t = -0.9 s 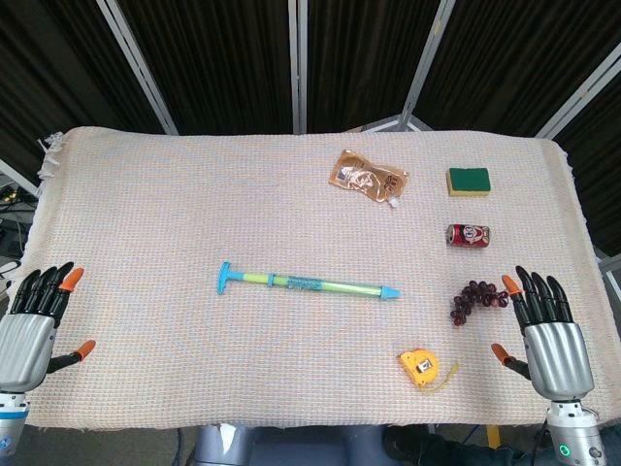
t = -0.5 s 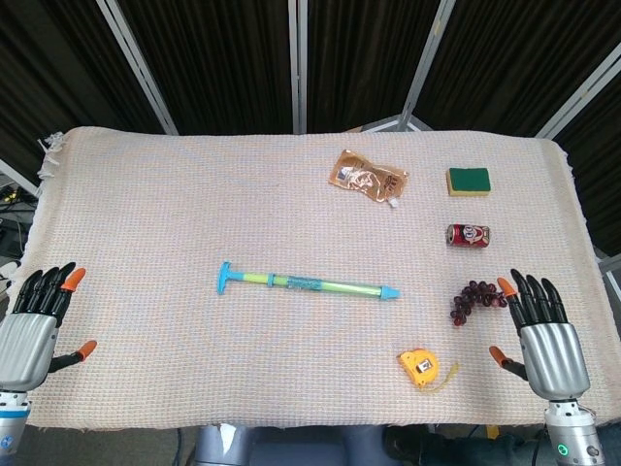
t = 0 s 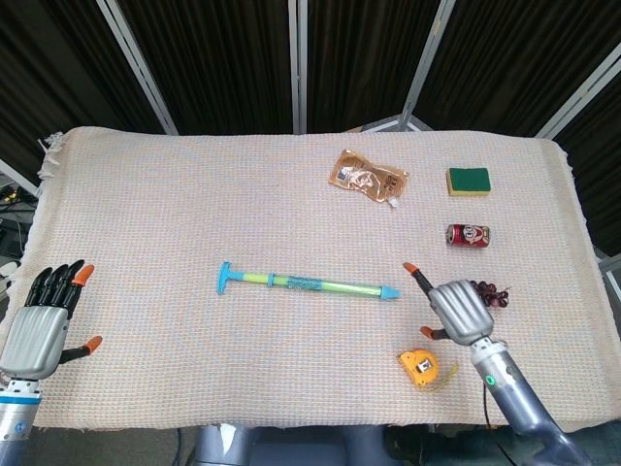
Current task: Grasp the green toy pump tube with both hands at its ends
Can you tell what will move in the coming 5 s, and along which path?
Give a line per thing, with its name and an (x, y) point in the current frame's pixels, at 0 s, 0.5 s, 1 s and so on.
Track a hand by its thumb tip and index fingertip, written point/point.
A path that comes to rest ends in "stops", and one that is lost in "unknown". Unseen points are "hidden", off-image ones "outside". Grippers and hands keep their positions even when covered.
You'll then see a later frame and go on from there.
green and blue toy pump tube: (307, 284) (307, 284) (307, 284) (307, 284) (309, 285) (312, 285) (312, 284) (313, 285) (313, 284) (314, 276) (318, 267)
left robot hand: (100, 338)/(92, 266) (103, 335)/(97, 264) (102, 334)/(96, 264) (103, 335)/(97, 264) (139, 314)/(144, 252) (205, 290)/(215, 258) (239, 289)/(250, 266) (245, 287)/(252, 274) (245, 285)/(251, 273) (229, 276)/(231, 264) (210, 273)/(212, 261)
right robot hand: (422, 329)/(405, 264) (358, 311)/(346, 274) (355, 302)/(346, 270) (354, 299)/(349, 277) (358, 299)/(353, 282) (361, 298)/(357, 282) (362, 298)/(358, 282) (364, 298)/(360, 282) (365, 297)/(362, 282) (379, 288)/(376, 272) (406, 275)/(405, 258)

